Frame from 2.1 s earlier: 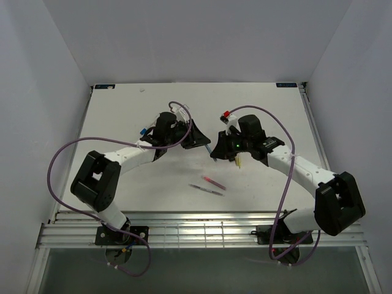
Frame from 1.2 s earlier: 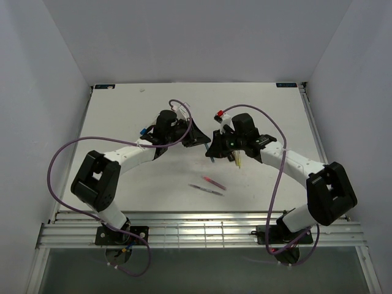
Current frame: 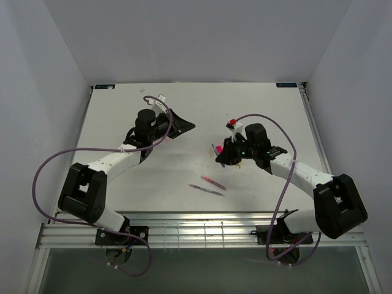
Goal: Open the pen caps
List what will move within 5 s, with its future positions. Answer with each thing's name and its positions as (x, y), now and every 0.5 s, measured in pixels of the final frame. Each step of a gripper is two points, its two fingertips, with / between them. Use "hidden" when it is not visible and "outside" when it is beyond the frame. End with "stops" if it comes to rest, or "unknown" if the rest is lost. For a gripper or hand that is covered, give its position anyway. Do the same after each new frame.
blue pen: (218, 156) (240, 153) (249, 154) (248, 157) (243, 159) (241, 159) (241, 159) hidden hidden hidden hidden
pink pen: (214, 183) (214, 183) (214, 183) (214, 183) (214, 183) (214, 183) (215, 180) (214, 171) (212, 165) (210, 165) (208, 164)
robot's left gripper: (193, 126)/(194, 125) (204, 151)/(205, 151) (206, 155)/(208, 154) (205, 156)/(209, 154) (201, 155)/(207, 152) (191, 149)/(198, 146) (186, 159)/(193, 156) (192, 159)/(199, 155) (198, 162)/(205, 158) (203, 158)/(210, 154) (210, 154)/(211, 154)
robot's right gripper: (216, 159)/(217, 158) (246, 152)/(248, 152) (247, 158)/(249, 158) (243, 157)/(249, 158) (230, 159)/(238, 156) (213, 181)/(220, 176) (216, 185)/(219, 183) (218, 172)/(219, 172) (214, 168)/(214, 168) (211, 169)/(211, 168) (209, 168)/(210, 168)

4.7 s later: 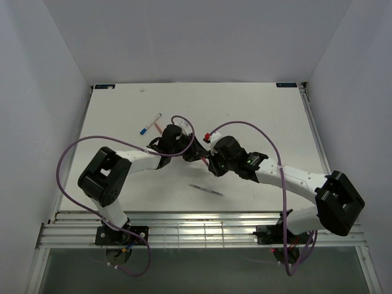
pink pen: (208, 165) (208, 164) (208, 162) hidden (225, 161) (245, 160) (249, 160) (245, 161) stops
robot's left gripper: (207, 156)/(210, 154) (209, 154)/(210, 154) (210, 153)/(211, 153) (214, 145)/(215, 145) (201, 140)/(201, 140) (200, 154)/(201, 154) (200, 155)/(203, 153) (199, 155)/(203, 152) (192, 154)/(197, 152) (180, 155)/(188, 151) (172, 171)/(181, 167)
robot's right gripper: (210, 168)/(210, 168) (207, 169)/(210, 167) (206, 166)/(208, 165) (214, 157)/(215, 156) (222, 161)/(223, 161) (245, 158)/(246, 158) (247, 163)/(249, 163) (242, 160)/(248, 160) (240, 156)/(249, 155) (209, 189)/(216, 184) (210, 193)/(216, 188)

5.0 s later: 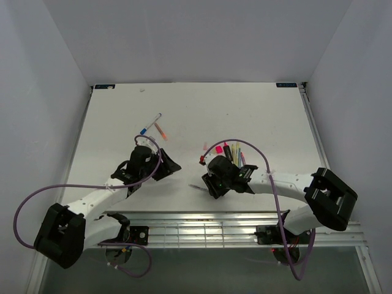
thin grey-purple pen: (206, 190) (206, 187) (204, 182) (201, 181) (199, 182) (199, 183) (198, 182) (200, 180) (203, 173) (204, 173) (211, 185)
robot's left gripper: (172, 172)/(180, 167) (172, 175)/(180, 170) (178, 175)/(185, 171) (184, 178)/(192, 173) (188, 176)/(195, 171) (193, 172)/(196, 169) (197, 169)/(197, 169) (197, 169)/(198, 168) (200, 158)/(201, 158) (203, 157)/(204, 157) (193, 145)/(193, 144)
robot's right gripper: (210, 193)/(216, 188) (210, 192)/(210, 191) (208, 187)/(208, 187) (204, 185)/(204, 184) (201, 186)/(202, 186) (200, 186)/(201, 186) (196, 186)/(200, 183) (196, 181)/(196, 181) (201, 171)/(202, 170) (202, 172)/(203, 171) (209, 185)/(210, 185)

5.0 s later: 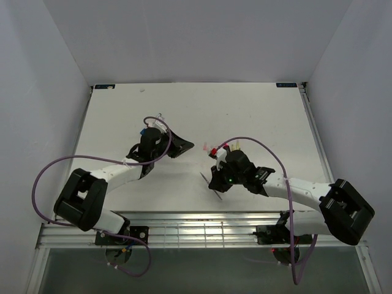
thin grey-purple pen: (211, 186) (226, 177) (241, 167) (253, 160) (252, 162) stops
robot's left gripper: (193, 145)/(193, 145) (200, 152)/(201, 152) (202, 151)/(204, 150) (200, 152)/(206, 149) (194, 151)/(202, 147) (182, 143)/(191, 138) (156, 145)/(166, 139) (146, 150)/(156, 143) (148, 152)/(156, 146) (154, 132)/(160, 127) (159, 129)/(166, 125)
robot's right gripper: (210, 185)/(210, 185) (241, 150)/(242, 150) (255, 152)/(255, 152) (252, 158)/(253, 158) (251, 162)/(253, 162) (247, 161)/(254, 162) (236, 155)/(250, 153) (227, 153)/(244, 149) (224, 155)/(241, 151) (221, 152)/(239, 147) (220, 149)/(237, 144)

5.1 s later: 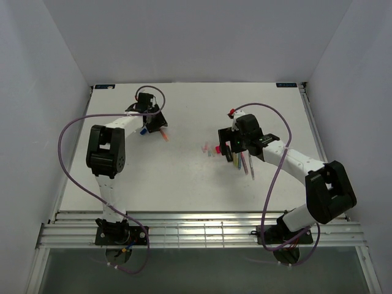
orange pen: (162, 132) (165, 131) (173, 134) (187, 141) (202, 149) (207, 156) (210, 157) (213, 157) (215, 156) (219, 154) (223, 154)
robot's left gripper: (159, 129)/(166, 125) (161, 131)/(168, 129) (172, 132)/(173, 131) (186, 143)/(187, 143) (202, 147)/(203, 147) (209, 154)/(210, 154) (211, 154)/(212, 154) (208, 157)/(212, 158) (213, 166)/(214, 167) (218, 168)/(218, 168) (219, 164)/(219, 164)
robot's right gripper: (220, 149)/(237, 144) (219, 148)/(237, 144) (220, 145)/(238, 141) (214, 147)/(231, 143) (207, 147)/(218, 146) (208, 145)/(216, 145) (209, 146)/(212, 146) (211, 146)/(212, 146) (211, 145)/(212, 146) (220, 146)/(220, 146) (227, 145)/(227, 145)

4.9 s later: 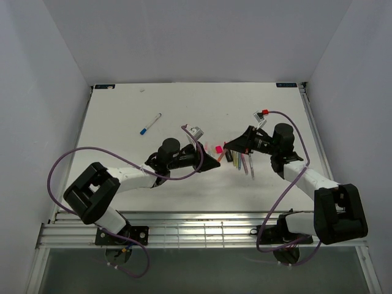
orange pen: (223, 154) (227, 149) (232, 132) (238, 126) (257, 146) (260, 158) (257, 168) stops
robot's left gripper: (219, 164)/(219, 164) (220, 166)/(220, 167) (213, 178)/(214, 178) (198, 165)/(198, 165) (192, 146)/(193, 146) (195, 150)/(195, 150) (191, 149)/(199, 148) (176, 138)/(190, 136) (152, 108)/(165, 109) (152, 120)/(158, 121) (150, 120)/(156, 121)
robot's right gripper: (226, 144)/(226, 144) (227, 145)/(227, 146) (236, 123)/(237, 124) (239, 116)/(240, 116) (256, 138)/(258, 138) (259, 152)/(261, 152) (254, 162)/(257, 162) (247, 156)/(258, 157) (222, 149)/(238, 145) (216, 147)/(233, 141) (217, 146)/(233, 140)

